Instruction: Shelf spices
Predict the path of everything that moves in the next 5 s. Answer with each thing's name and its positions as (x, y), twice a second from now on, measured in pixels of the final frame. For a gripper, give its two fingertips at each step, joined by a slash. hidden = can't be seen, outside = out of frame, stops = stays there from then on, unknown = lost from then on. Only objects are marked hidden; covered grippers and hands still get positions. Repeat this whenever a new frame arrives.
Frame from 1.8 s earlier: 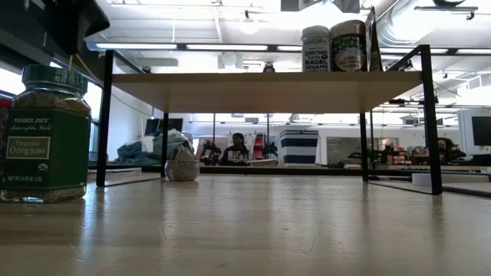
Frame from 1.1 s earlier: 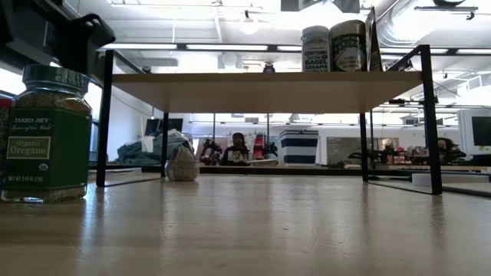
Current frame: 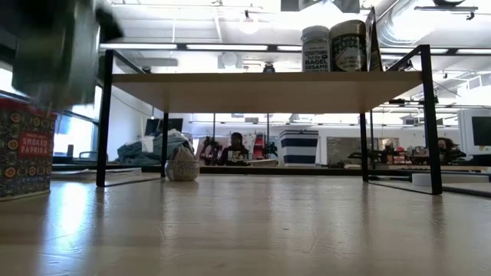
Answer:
green oregano jar: (57, 43) hidden hidden (201, 44) (205, 48) (206, 49) (206, 49) (210, 49) (234, 48) (257, 49) (265, 48)
robot's left gripper: (80, 66)/(47, 38) outside (197, 42)/(194, 33) (203, 57)/(198, 46) (207, 55)/(202, 43) (210, 25)/(206, 10) (167, 10)/(165, 4) (188, 55)/(188, 54) (218, 74)/(218, 74) (244, 73)/(244, 73) (225, 47)/(225, 47)

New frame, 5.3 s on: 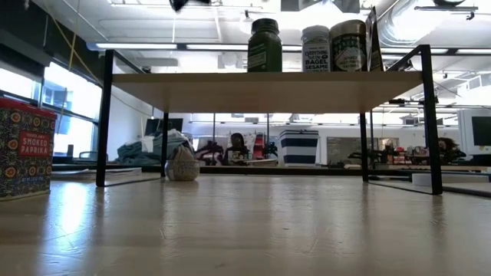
green oregano jar: (265, 48) (265, 48) (264, 53) (264, 53) (264, 53) (266, 52) (270, 50) (273, 50) (277, 53) stops
robot's left gripper: (210, 7)/(210, 7) outside (188, 2)/(188, 2) (197, 22)/(197, 22) (228, 75)/(228, 75) (248, 89)/(248, 89) (254, 77)/(254, 77) (262, 66)/(262, 66) (284, 57)/(284, 57) (296, 17)/(296, 17) (248, 59)/(248, 59)
robot's right gripper: outside (268, 52)/(268, 52) (273, 58)/(273, 58) outside outside outside outside outside stops

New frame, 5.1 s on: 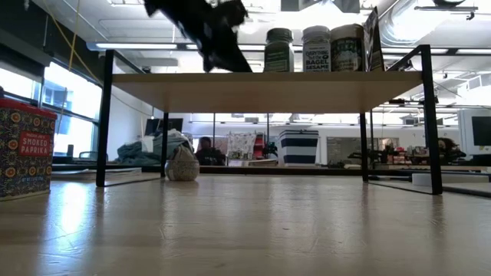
robot's left gripper: (252, 74)/(252, 74) (267, 84)/(267, 84) (273, 76)/(273, 76) (214, 41)/(214, 41) outside outside outside outside outside (22, 106)/(53, 83) (14, 131)/(62, 113)

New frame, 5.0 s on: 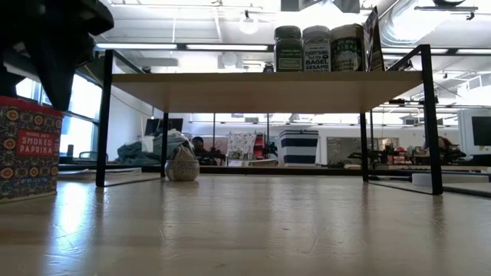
red smoked paprika tin: (21, 150) (8, 150) (48, 0) (105, 23) (163, 46) (178, 59) (179, 61) (179, 61) (181, 59) (198, 56) (215, 56)
robot's left gripper: (14, 131)/(62, 113) outside/(18, 137) outside (157, 14)/(170, 1) (170, 55)/(177, 46) (173, 57)/(178, 45) (184, 19)/(193, 5) (162, 47)/(162, 47) (158, 64)/(158, 64) (195, 53)/(195, 53) (173, 40)/(173, 40)

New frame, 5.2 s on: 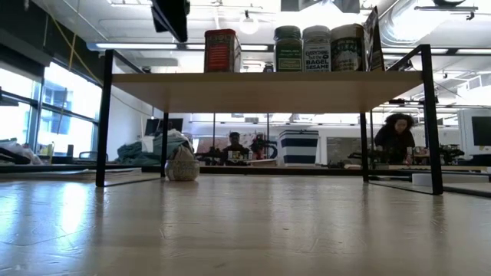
red smoked paprika tin: (222, 55) (236, 57) (243, 58) (253, 58) (261, 57) stops
robot's left gripper: (185, 42)/(185, 42) (216, 73)/(216, 73) (225, 80)/(225, 80) (244, 71)/(244, 71) (216, 76)/(216, 76) outside outside outside outside outside outside

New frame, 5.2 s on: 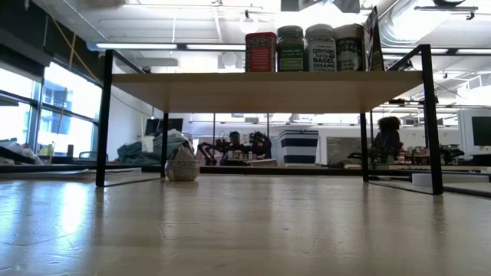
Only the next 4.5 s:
dark green spice tin: hidden (196, 16) (200, 49) (221, 56) (226, 57) (228, 57) (228, 57) (232, 56) (237, 56) (241, 55)
robot's left gripper: outside (190, 6)/outside (196, 40)/(201, 31) (211, 41)/(215, 29) (198, 38)/(202, 25) (202, 60)/(202, 60) (210, 67)/(210, 67) (220, 55)/(220, 55) (221, 50)/(221, 50) (210, 28)/(210, 28)

